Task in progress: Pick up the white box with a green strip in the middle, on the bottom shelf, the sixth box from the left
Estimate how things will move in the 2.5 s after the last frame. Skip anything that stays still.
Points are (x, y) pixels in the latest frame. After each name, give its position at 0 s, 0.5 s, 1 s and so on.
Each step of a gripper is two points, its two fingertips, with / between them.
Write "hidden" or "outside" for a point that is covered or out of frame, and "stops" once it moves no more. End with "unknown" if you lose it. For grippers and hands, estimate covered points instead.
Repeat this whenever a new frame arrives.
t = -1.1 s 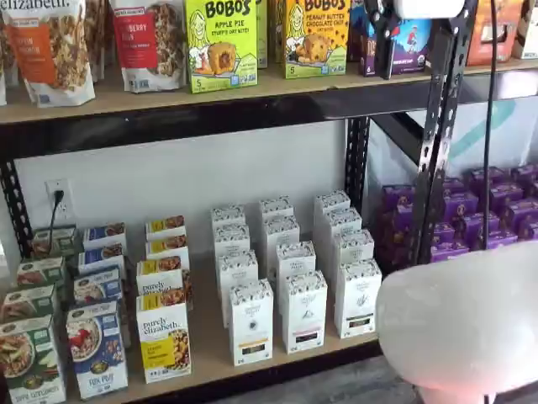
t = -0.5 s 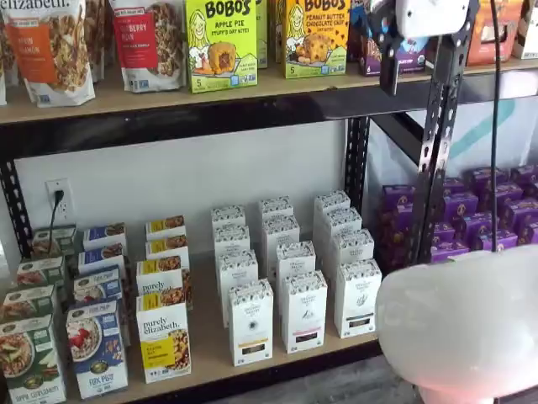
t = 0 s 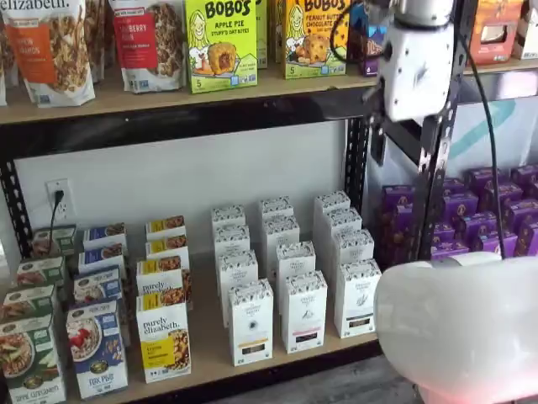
black two-finger gripper: (378, 165)/(434, 167) (368, 209)/(416, 208) (358, 252)/(398, 248) (349, 289)/(384, 283) (345, 297)/(380, 291) (335, 301)/(372, 295)

